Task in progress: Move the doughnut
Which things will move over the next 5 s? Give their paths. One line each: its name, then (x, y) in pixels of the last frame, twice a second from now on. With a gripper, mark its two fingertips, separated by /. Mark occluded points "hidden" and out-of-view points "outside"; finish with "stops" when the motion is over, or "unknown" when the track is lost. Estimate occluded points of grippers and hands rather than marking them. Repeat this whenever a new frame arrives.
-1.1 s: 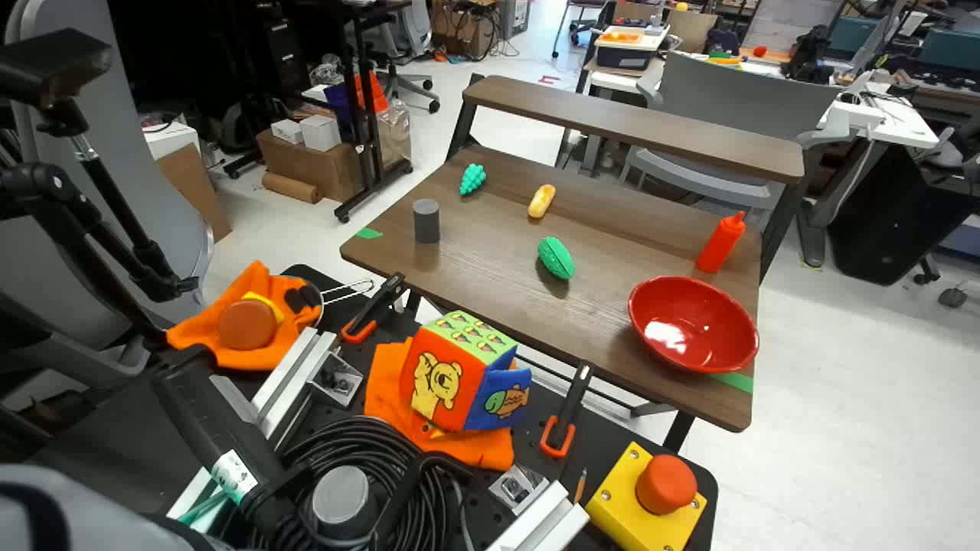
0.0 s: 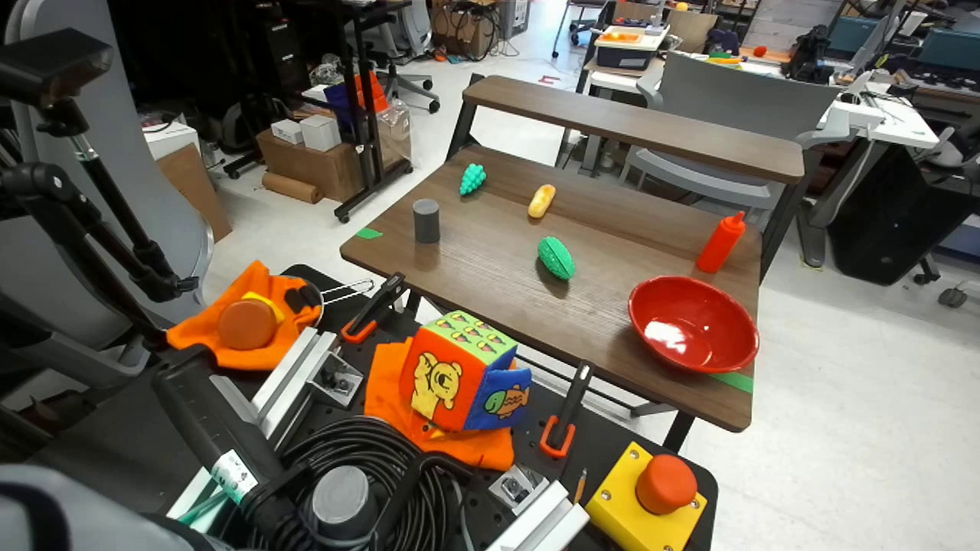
oblong yellow toy doughnut: (541, 201) (541, 201) (541, 201) (541, 201) (541, 201) (541, 201) (541, 201) (541, 201) (537, 196) (529, 188) (529, 182)
gripper: outside (651, 14)/(529, 33) (651, 88)/(569, 107) (625, 142)/(564, 154) (599, 176)/(541, 175) (555, 189)/(506, 178) (553, 199)/(515, 182) (549, 207)/(516, 190) (543, 206)/(523, 195) (537, 193)/(523, 186) (537, 190)/(519, 184)

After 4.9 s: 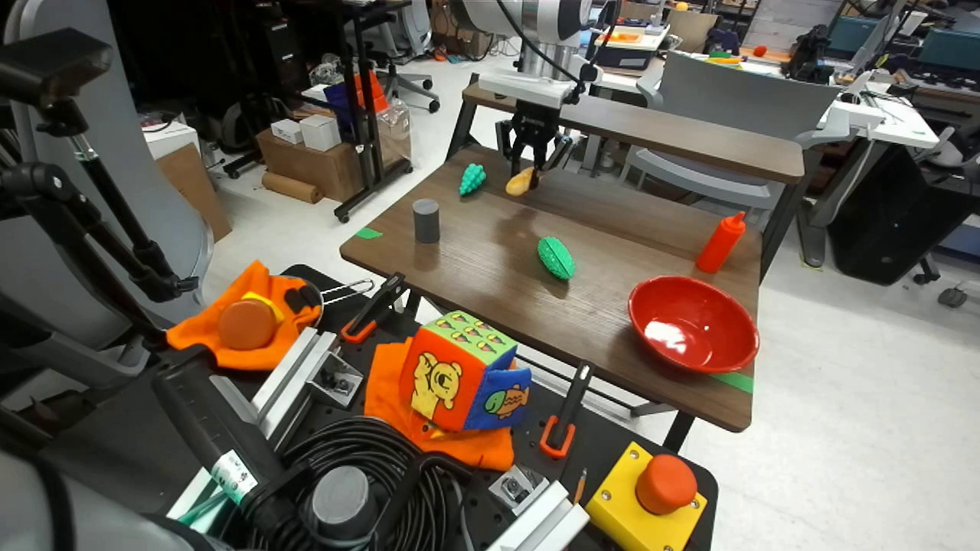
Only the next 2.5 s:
oblong yellow toy doughnut: (522, 181) (547, 186) (526, 217) (500, 254) (501, 264) (502, 274)
gripper: (532, 188)/(516, 182) (559, 195)/(537, 191) (536, 224)/(512, 224) (506, 262)/(483, 262) (509, 272)/(487, 271) (524, 272)/(481, 272)

